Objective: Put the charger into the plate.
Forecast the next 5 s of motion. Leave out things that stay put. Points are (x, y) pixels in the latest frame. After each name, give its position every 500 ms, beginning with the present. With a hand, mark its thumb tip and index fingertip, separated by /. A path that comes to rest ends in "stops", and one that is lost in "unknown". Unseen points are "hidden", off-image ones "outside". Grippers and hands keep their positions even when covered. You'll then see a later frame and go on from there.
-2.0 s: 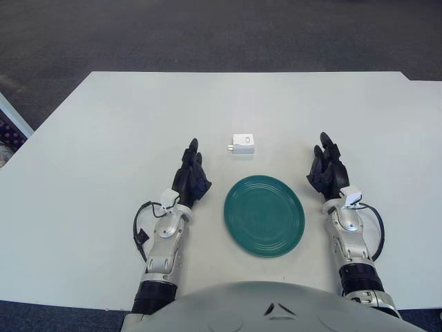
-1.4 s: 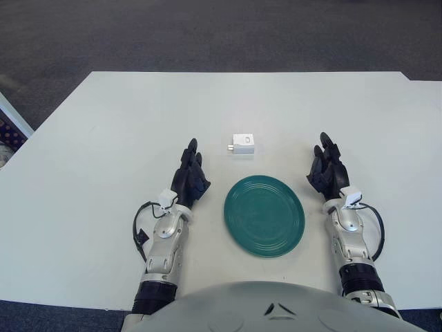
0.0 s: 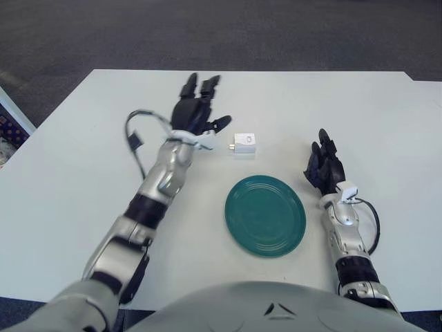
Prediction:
left robot hand: (230, 118)/(219, 77) (238, 124)/(235, 88) (242, 133)/(244, 101) (241, 140)/(244, 110) (243, 142)/(245, 114) (245, 144)/(248, 117) (247, 146)/(250, 120) (246, 149)/(249, 123) (244, 153)/(247, 126) (242, 156)/(246, 129) (241, 155)/(239, 127)
right robot hand: (314, 144)/(322, 129) (311, 150)/(320, 128) (309, 153)/(318, 129) (306, 155)/(316, 129) stops

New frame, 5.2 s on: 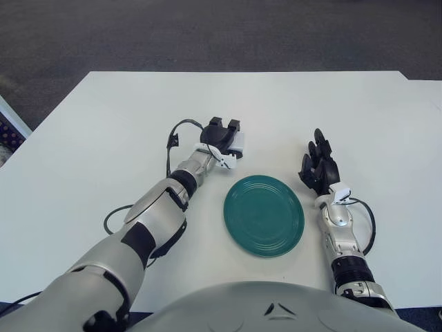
white charger: (233, 142) (233, 140) (241, 119) (254, 123) (265, 156) (261, 201) (256, 208) (257, 210) stops
left robot hand: (241, 155)/(237, 127) (241, 153)/(236, 124) (251, 133)/(244, 102) (264, 141)/(263, 105) (270, 179)/(280, 138) (255, 223)/(279, 185) (246, 229)/(275, 195) (249, 228)/(276, 198) (253, 228)/(278, 201) (256, 224)/(283, 198) (255, 164)/(274, 127)
right robot hand: (305, 155)/(318, 129) (308, 154)/(319, 129) (308, 154)/(318, 128) (306, 154)/(317, 128) (305, 157)/(317, 130) (305, 160)/(316, 134) (305, 157)/(316, 132) (303, 156)/(314, 131) (301, 155)/(312, 131) (299, 152)/(309, 127) (298, 154)/(308, 128)

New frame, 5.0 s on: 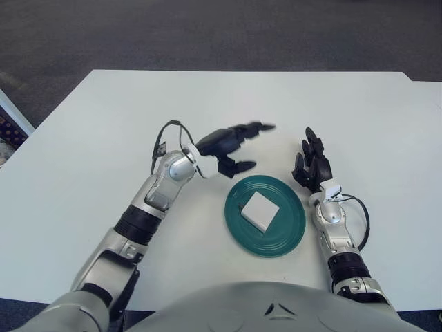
left robot hand: (255, 164)/(274, 127) (239, 109)/(236, 93) (205, 131)/(203, 117) (202, 135)/(201, 122) (201, 128)/(199, 115) (197, 125)/(195, 114) (192, 123)/(190, 112) (186, 124)/(184, 114) (184, 141)/(183, 132) (188, 152)/(188, 143) (191, 154)/(193, 144)
right robot hand: (298, 154)/(308, 128) (305, 137)/(311, 124) (304, 136)/(310, 123) (303, 132)/(309, 119) (303, 129)/(309, 116) (306, 128)/(312, 115) (308, 127)/(315, 115) (311, 122)/(318, 111) (314, 122)/(321, 113) (312, 128)/(318, 120) (308, 139)/(314, 130)

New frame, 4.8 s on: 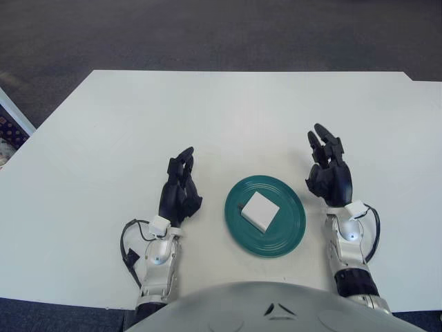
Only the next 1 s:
left robot hand: (191, 157)/(192, 148) (192, 149)/(193, 138) (195, 140)/(198, 129)
right robot hand: (310, 132)/(316, 124) (304, 149)/(311, 138) (307, 146)/(314, 133)

